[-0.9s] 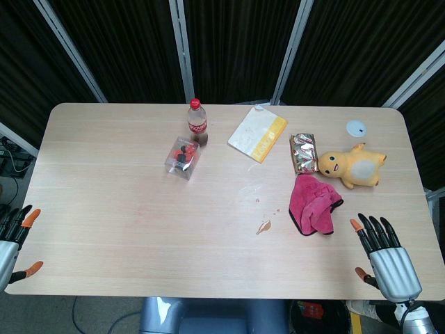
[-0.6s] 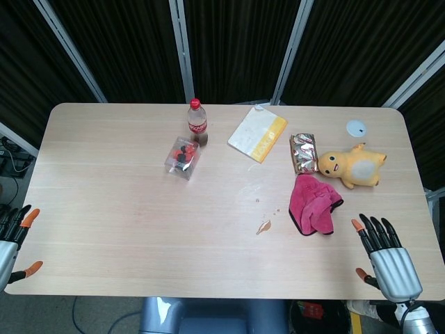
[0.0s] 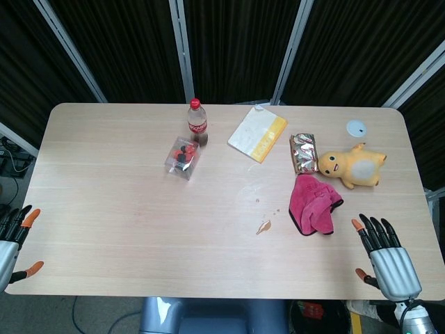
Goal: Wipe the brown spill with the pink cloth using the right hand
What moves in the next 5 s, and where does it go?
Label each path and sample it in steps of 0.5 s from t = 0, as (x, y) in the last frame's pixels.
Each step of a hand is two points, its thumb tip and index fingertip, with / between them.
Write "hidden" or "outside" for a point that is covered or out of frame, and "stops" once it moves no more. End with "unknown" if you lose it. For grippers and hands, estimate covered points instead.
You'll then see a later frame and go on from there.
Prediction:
pink cloth: (313, 205) (313, 205) (313, 205) (313, 205) (313, 205) (309, 205) (283, 209) (245, 239) (242, 239) (269, 220) (297, 209)
right hand: (357, 270)/(353, 220) (348, 262)/(343, 214) (327, 244)/(325, 203) (324, 232)/(323, 196) (324, 224)/(324, 193) (318, 214)/(316, 199) (284, 220)/(281, 204) (242, 260)/(236, 244) (245, 256)/(240, 242) (276, 235)/(273, 220) (308, 221)/(305, 206)

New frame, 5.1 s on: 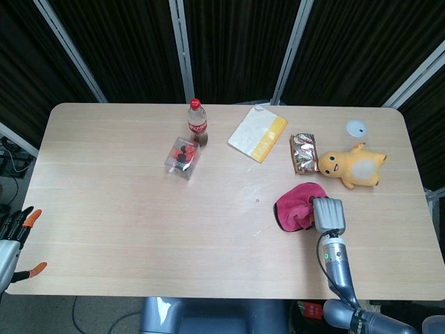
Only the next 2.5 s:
pink cloth: (302, 207) (311, 202) (318, 202) (317, 204) (314, 208) (314, 210)
right hand: (314, 219)/(311, 203) (321, 207)/(320, 192) (328, 204)/(328, 188) (327, 208)/(327, 192) (323, 216)/(324, 183) (329, 230)/(329, 184)

